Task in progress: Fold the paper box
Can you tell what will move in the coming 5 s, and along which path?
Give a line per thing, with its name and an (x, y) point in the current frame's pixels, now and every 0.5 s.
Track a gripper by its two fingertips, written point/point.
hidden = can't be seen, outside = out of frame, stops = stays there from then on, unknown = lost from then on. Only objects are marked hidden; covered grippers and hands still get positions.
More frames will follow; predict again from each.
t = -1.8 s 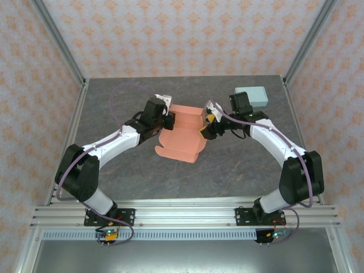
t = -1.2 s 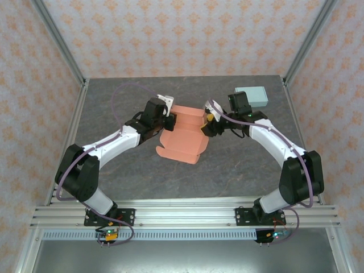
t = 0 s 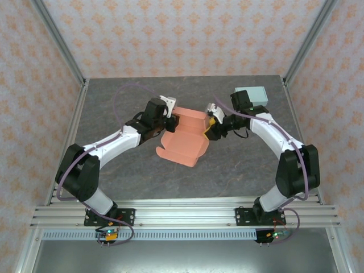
pink paper box: (184, 136) (179, 135) (184, 138) (184, 137) (181, 134) (173, 128) (168, 140) (176, 138) (175, 139) (175, 137) (182, 129)
robot's left gripper: (177, 118)/(178, 118) (173, 118)/(174, 118) (176, 120)/(177, 120) (177, 120)/(177, 121) (174, 118)/(175, 118) (175, 105)/(176, 106) (175, 119)/(176, 131) (169, 92)/(179, 113) (130, 112)/(150, 109) (129, 121)/(144, 113) (136, 129)/(150, 121)
robot's right gripper: (203, 134)/(205, 128) (197, 132)/(200, 127) (202, 128)/(208, 119) (201, 126)/(204, 120) (196, 129)/(204, 122) (234, 97)/(250, 99) (245, 102)/(259, 110) (211, 112)/(223, 108) (183, 129)/(184, 120) (175, 131)/(175, 128) (200, 126)/(200, 125)

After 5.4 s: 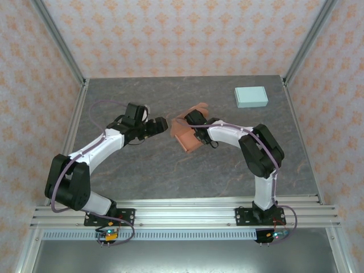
pink paper box: (192, 129) (193, 130) (195, 132) (195, 133) (191, 134) (190, 137) (190, 140) (190, 143) (191, 144) (191, 145) (191, 147)
robot's left gripper: (151, 132)/(165, 126) (148, 126)/(163, 120) (158, 128)/(172, 127) (165, 123)/(178, 126) (170, 125)/(175, 126) (174, 127)/(176, 127) (176, 139)/(179, 140) (172, 143)/(181, 146) (160, 135)/(174, 139) (164, 120)/(175, 122) (173, 139)/(183, 144)
robot's right gripper: (209, 132)/(210, 130) (207, 133)/(219, 132) (214, 126)/(225, 125) (207, 122)/(213, 119) (204, 125)/(207, 124) (205, 128)/(207, 128) (207, 135)/(209, 134) (206, 144)/(209, 143) (206, 146)/(216, 143) (212, 139)/(224, 135) (208, 125)/(220, 123)

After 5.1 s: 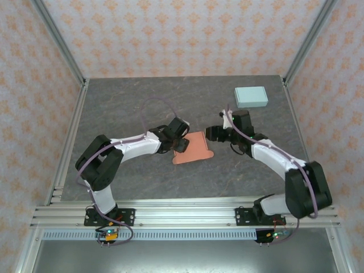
pink paper box: (191, 148) (189, 147) (189, 147) (190, 144) (193, 143) (193, 143) (196, 143) (197, 143) (196, 141) (195, 137) (195, 133)
robot's left gripper: (174, 139)/(183, 144) (170, 140)/(181, 143) (164, 148)/(170, 148) (170, 144)/(173, 144) (172, 144)/(174, 144) (171, 141)/(176, 139) (177, 140)/(180, 139) (178, 142)/(182, 140) (178, 140)/(179, 139) (177, 140)/(179, 138) (169, 110)/(181, 116)
robot's right gripper: (207, 131)/(217, 130) (205, 138)/(215, 138) (201, 139)/(208, 139) (200, 141)/(206, 142) (207, 133)/(217, 129) (208, 135)/(218, 135) (205, 136)/(214, 139) (205, 135)/(212, 138) (206, 133)/(214, 138) (204, 129)/(208, 134) (207, 126)/(209, 132)

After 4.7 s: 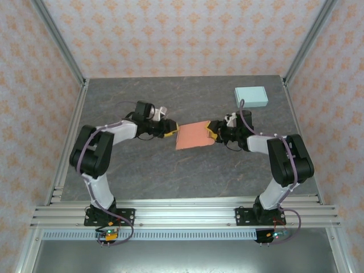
pink paper box: (195, 135) (197, 136) (203, 147) (204, 148) (205, 146) (204, 145) (204, 145) (204, 144) (201, 141) (197, 137) (197, 136)
robot's left gripper: (174, 132)/(179, 129) (170, 118)/(182, 130) (181, 140)/(188, 158) (190, 147)/(193, 157) (191, 144)/(194, 153) (187, 142)/(190, 151) (188, 141)/(191, 151) (188, 141)/(191, 150) (186, 137)/(189, 146) (179, 128)/(189, 142) (163, 120)/(180, 127)
robot's right gripper: (206, 128)/(208, 133) (207, 128)/(209, 135) (214, 141)/(217, 148) (213, 141)/(216, 149) (230, 121)/(236, 131) (223, 134)/(231, 133) (222, 137)/(229, 133) (221, 139)/(223, 138) (219, 135)/(219, 135) (216, 134)/(216, 134) (216, 133)/(216, 133)

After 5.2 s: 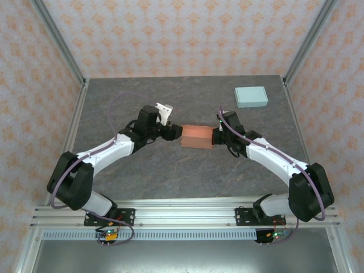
pink paper box: (197, 136) (198, 137) (199, 137) (199, 136) (201, 137) (201, 138) (202, 138) (203, 138) (204, 139) (206, 141) (206, 142)
robot's left gripper: (170, 123)/(181, 128) (181, 128)/(185, 131) (183, 129)/(183, 129) (184, 129)/(184, 129) (185, 130)/(185, 130) (186, 130)/(186, 130) (186, 130)/(187, 130) (187, 131)/(187, 131) (190, 131)/(190, 131) (190, 131)/(191, 131) (193, 130)/(193, 130)
robot's right gripper: (216, 133)/(216, 133) (217, 133)/(217, 133) (217, 133)/(217, 133) (217, 133)/(217, 133) (218, 134)/(218, 134) (215, 134)/(220, 135) (216, 134)/(221, 135) (221, 134)/(221, 134) (222, 133)/(222, 133) (223, 134)/(223, 134) (225, 137)/(225, 137)

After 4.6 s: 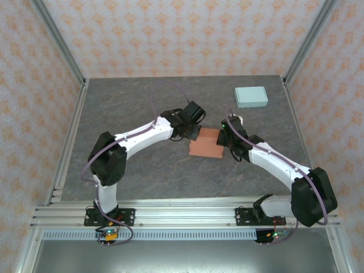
pink paper box: (206, 142) (206, 142) (198, 129) (196, 126) (194, 123) stops
robot's left gripper: (192, 132)/(192, 132) (192, 129)/(193, 129) (184, 119)/(185, 119) (179, 112)/(179, 112) (177, 114)/(178, 114) (178, 114)/(178, 114) (176, 117)/(177, 117) stops
robot's right gripper: (225, 135)/(225, 135) (225, 136)/(225, 136) (216, 122)/(216, 122) (211, 114)/(211, 114) (210, 114)/(210, 114) (210, 115)/(210, 115) (209, 115)/(209, 115) (209, 121)/(217, 121) (216, 105)/(220, 118) (210, 102)/(210, 117) (206, 106)/(209, 123)

